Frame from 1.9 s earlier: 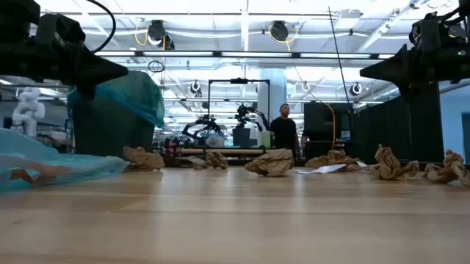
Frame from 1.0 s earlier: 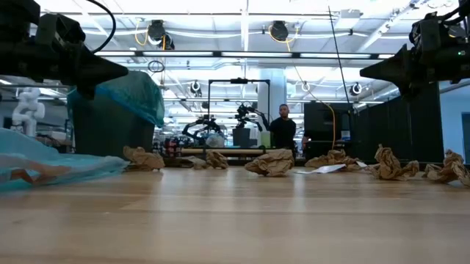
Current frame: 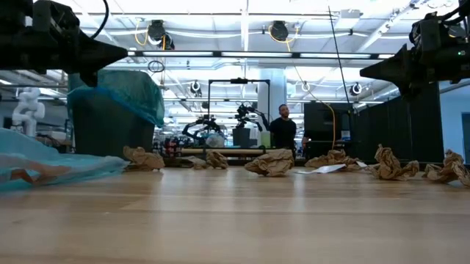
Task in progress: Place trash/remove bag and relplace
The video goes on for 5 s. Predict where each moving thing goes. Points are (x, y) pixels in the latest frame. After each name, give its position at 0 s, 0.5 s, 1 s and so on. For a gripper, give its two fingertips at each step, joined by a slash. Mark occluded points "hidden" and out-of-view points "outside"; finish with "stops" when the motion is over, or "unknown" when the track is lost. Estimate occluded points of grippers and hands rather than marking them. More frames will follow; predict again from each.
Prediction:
crumpled brown paper: (143, 160) (143, 160) (143, 160) (144, 151) (147, 108) (151, 66) hidden hidden hidden (120, 73) hidden
robot's left gripper: (128, 54)/(128, 54) (136, 89)/(136, 86) (144, 135)/(143, 136) (147, 160)/(146, 165) (193, 119)/(193, 119) (173, 64)/(173, 64) (141, 68)/(141, 68) (135, 81)/(139, 85) (141, 66)/(145, 69) (133, 71)/(136, 73) (169, 72)/(168, 70)
robot's right gripper: (360, 74)/(360, 74) (360, 74)/(360, 74) (360, 74)/(360, 74) (360, 74)/(360, 74) (360, 73)/(360, 73) (360, 70)/(360, 70) (360, 69)/(360, 69) (360, 66)/(360, 66) (360, 64)/(360, 66) (361, 60)/(360, 66) (361, 58)/(360, 67)

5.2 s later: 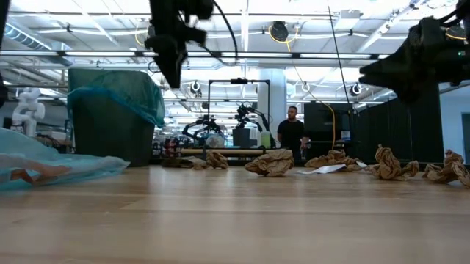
crumpled brown paper: (214, 161) (214, 161) (212, 161) (210, 161) (182, 112) (148, 51) hidden hidden hidden hidden hidden
robot's left gripper: (177, 89)/(174, 90) (218, 117)/(215, 119) (216, 153)/(213, 156) (213, 164)/(211, 167) (211, 93)/(211, 93) (148, 58)/(148, 58) (145, 93)/(145, 93) (144, 87)/(147, 88) (170, 56)/(172, 56) (182, 108)/(179, 110) (185, 138)/(181, 142)
robot's right gripper: (359, 73)/(359, 81) (352, 74)/(353, 81) (350, 74)/(351, 82) (350, 74)/(351, 83) (347, 44)/(348, 50) (321, 31)/(321, 31) (297, 48)/(297, 48) stops

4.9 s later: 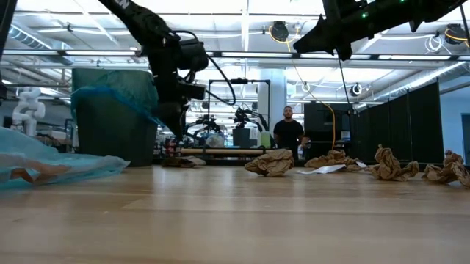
dark trash bin with blue liner: (118, 117) (118, 117) (118, 117) (118, 117) (118, 117) (120, 116) (124, 114) (135, 112) (157, 111) (179, 111) (190, 111)
flattened brown paper: (182, 162) (182, 162) (178, 163) (182, 111) (153, 62) (134, 69) hidden hidden hidden hidden hidden
robot's left gripper: (184, 135)/(181, 139) (186, 154)/(182, 160) (180, 166)/(179, 168) (207, 91)/(207, 91) (151, 49)/(151, 49) (138, 69)/(140, 71) (144, 92)/(145, 92) (178, 97)/(178, 97) (208, 87)/(208, 87) (226, 93)/(226, 93) (236, 85)/(236, 85)
robot's right gripper: (294, 46)/(297, 49) (294, 46)/(297, 50) (294, 46)/(297, 50) (294, 46)/(297, 50) (294, 48)/(297, 51) (295, 49)/(298, 53) (296, 52)/(298, 55) (296, 52)/(298, 55) (294, 48)/(296, 52) (289, 69)/(291, 72) (282, 115)/(285, 117)

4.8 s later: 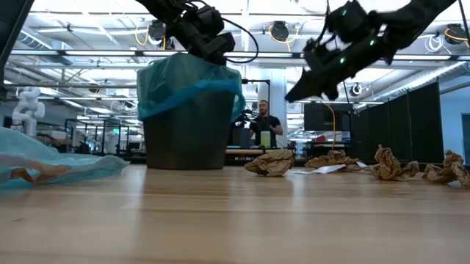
small brown paper scrap: hidden hidden hidden (269, 89) (248, 48) (220, 37) hidden hidden hidden hidden hidden
robot's left gripper: (235, 87)/(235, 87) (239, 76)/(239, 74) (234, 74)/(236, 71) (225, 51)/(225, 51) (213, 15)/(213, 15) outside (186, 16)/(186, 16) (198, 10)/(198, 10) (225, 5)/(225, 5) (260, 51)/(260, 51) (281, 82)/(282, 80)
robot's right gripper: (285, 99)/(288, 101) (274, 133)/(281, 136) (262, 164)/(272, 163) (268, 131)/(269, 131) (252, 30)/(252, 30) (220, 41)/(220, 42) (207, 43)/(213, 48) (252, 40)/(252, 40) (294, 76)/(294, 76) (301, 66)/(301, 66) (309, 74)/(309, 74)

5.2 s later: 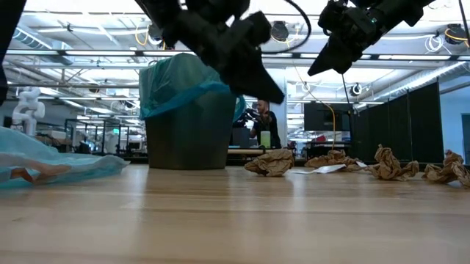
large brown paper wad: (271, 163) (271, 163) (275, 164) (273, 164) (273, 164) (273, 164) (273, 164) (273, 164) (272, 164) (273, 160) (285, 144)
robot's left gripper: (282, 103)/(283, 99) (279, 154)/(280, 153) (288, 161)/(289, 161) (313, 129)/(313, 129) (319, 115)/(319, 115) (297, 126)/(297, 126) (294, 138)/(295, 136) (295, 148)/(296, 147) (284, 147)/(286, 149) (277, 174)/(279, 175) (289, 160)/(289, 160)

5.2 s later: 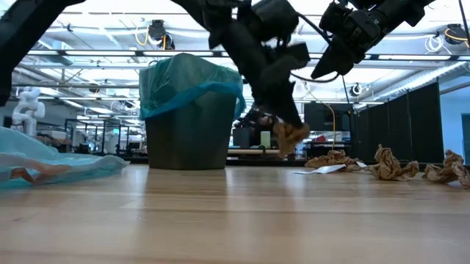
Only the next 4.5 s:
large brown paper wad: (290, 138) (261, 94) (251, 86) (245, 81) hidden hidden hidden hidden hidden hidden
crumpled brown paper: (328, 160) (328, 160) (328, 160) (328, 160) (328, 160) (328, 160) (328, 160) (328, 160) (322, 154) (298, 91)
robot's left gripper: (300, 125)/(300, 125) (269, 81)/(269, 81) (260, 84)/(260, 84) (240, 52)/(240, 52) (196, 82)/(196, 82) (192, 101)/(192, 101) (197, 87)/(200, 87) (198, 70)/(201, 69) (199, 70)/(202, 69) (232, 40)/(233, 34)
robot's right gripper: (312, 77)/(312, 77) (307, 65)/(307, 65) (311, 43)/(311, 43) (318, 34)/(318, 34) (322, 40)/(322, 40) (328, 54)/(328, 54) (332, 101)/(333, 103) (332, 144)/(337, 139) (330, 166)/(330, 165) (294, 92)/(294, 92)

